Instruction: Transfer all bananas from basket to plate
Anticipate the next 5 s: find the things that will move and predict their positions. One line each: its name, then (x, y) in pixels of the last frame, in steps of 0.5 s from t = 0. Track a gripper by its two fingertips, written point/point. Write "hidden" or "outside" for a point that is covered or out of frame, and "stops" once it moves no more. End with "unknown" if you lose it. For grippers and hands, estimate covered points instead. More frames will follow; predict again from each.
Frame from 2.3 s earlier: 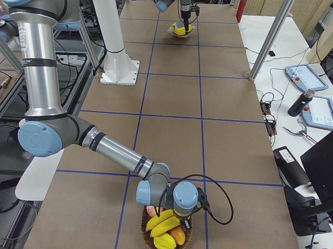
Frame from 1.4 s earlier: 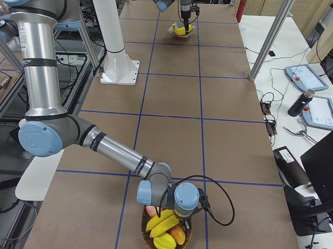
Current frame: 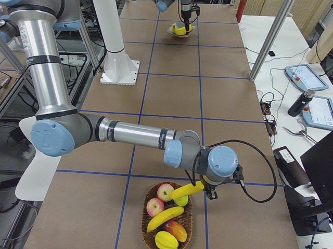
yellow banana: (188, 190) (196, 147) (204, 107) (202, 91) (200, 75) (197, 63) (194, 57) (193, 56) (192, 55) stops
robot's left gripper: (186, 28)/(187, 34) (190, 32)/(191, 38) (191, 43)/(192, 46) (189, 48)/(189, 50) (187, 53)/(185, 53) (186, 55)/(184, 54) (185, 56)/(182, 55) (183, 57)/(180, 56) stops
robot's right gripper: (204, 179)/(206, 187) (212, 136)/(213, 143) (213, 102)/(213, 108) (211, 77)/(210, 83) (207, 66)/(206, 71) (202, 59)/(201, 64) (200, 55)/(200, 60) (200, 53)/(199, 58) (197, 52)/(197, 57) stops

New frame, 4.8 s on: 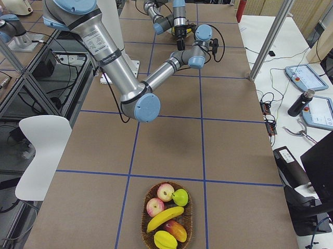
yellow banana: (191, 55) (190, 53) (188, 50) (191, 36) (193, 22) (188, 14) (185, 17) (183, 22) (183, 24) stops
robot's left gripper: (183, 58)/(181, 58) (183, 59)/(182, 58) (186, 53)/(185, 53) (189, 39)/(189, 40) (189, 23)/(190, 26) (185, 13)/(185, 17) (182, 12)/(180, 17) (179, 17)/(178, 21) (178, 18)/(177, 22) (177, 19)/(175, 23) (178, 17)/(175, 26)
robot's right gripper: (196, 52)/(196, 58) (196, 49)/(196, 60) (202, 57)/(200, 71) (207, 75)/(205, 89) (207, 78)/(205, 92) stops

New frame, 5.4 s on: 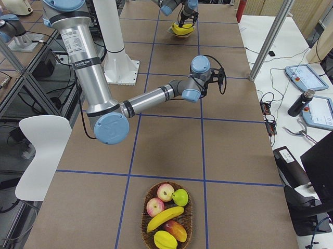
robot's left gripper: (182, 17)/(179, 26) (187, 20)/(184, 28) (187, 26)/(185, 33) (187, 27)/(185, 34) (186, 29)/(184, 36) (184, 32)/(183, 39) stops
robot's right gripper: (207, 78)/(206, 92) (209, 92)/(207, 107) (198, 137)/(196, 154) (181, 179)/(182, 199) (159, 197)/(162, 217) (147, 206)/(156, 224) (145, 216)/(156, 231) (147, 217)/(158, 229) (151, 215)/(163, 226) (150, 217)/(162, 228) (152, 218)/(163, 227)

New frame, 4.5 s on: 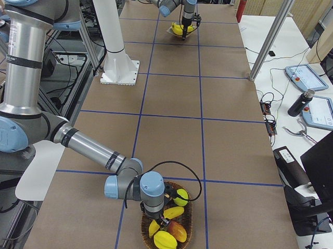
yellow banana: (165, 219) (167, 217) (169, 215) (178, 206) (192, 189) (200, 157) (204, 114) (200, 86) (193, 68) (190, 60) (189, 56)
robot's left gripper: (184, 33)/(183, 40) (184, 34)/(183, 41) (185, 34)/(183, 41) (185, 34)/(183, 41) (186, 35)/(184, 42) (189, 39)/(189, 45) (195, 45)/(195, 50) (197, 50)/(197, 51) (195, 52)/(193, 51) (192, 52)/(190, 50) (190, 53)/(189, 50)
robot's right gripper: (150, 217)/(162, 228) (152, 218)/(163, 227) (156, 220)/(163, 225) (163, 209)/(170, 215) (176, 195)/(183, 201) (193, 155)/(198, 162) (198, 109)/(201, 115) (189, 80)/(191, 85) (183, 64)/(185, 70) (180, 57)/(182, 62) (178, 53)/(180, 59)

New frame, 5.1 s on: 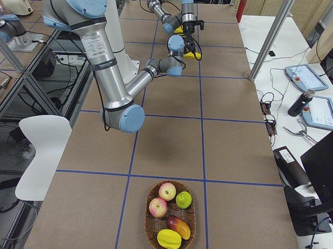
yellow banana: (189, 56) (190, 54) (190, 52) (190, 51) (190, 51) (189, 46) (188, 36) (186, 30) (184, 30) stops
robot's left gripper: (190, 53)/(189, 50) (189, 54)/(188, 52) (188, 55)/(187, 52) (187, 56)/(187, 54) (187, 56)/(187, 55) (190, 51)/(191, 51) (189, 38)/(189, 40) (184, 29)/(184, 33) (182, 26)/(181, 31) stops
robot's right gripper: (178, 53)/(180, 58) (180, 50)/(182, 56) (179, 49)/(181, 55) (179, 49)/(181, 54) (175, 45)/(179, 58) (179, 64)/(183, 77) (188, 77)/(190, 90) (192, 84)/(193, 98) (194, 89)/(195, 103) stops

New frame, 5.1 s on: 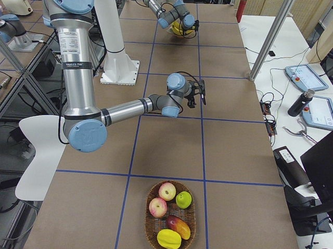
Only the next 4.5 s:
robot's left gripper: (184, 25)/(183, 30) (184, 22)/(183, 33) (187, 20)/(185, 31) (190, 21)/(188, 30) (196, 22)/(194, 28) (202, 12)/(200, 17) (200, 6)/(200, 10) (198, 5)/(197, 9) stops
robot's right gripper: (194, 90)/(195, 104) (195, 90)/(196, 104) (195, 90)/(196, 104) (200, 95)/(201, 110) (207, 112)/(209, 126) (203, 131)/(206, 146) (197, 140)/(199, 156) (196, 141)/(198, 157) (196, 141)/(198, 157) (191, 135)/(193, 151)

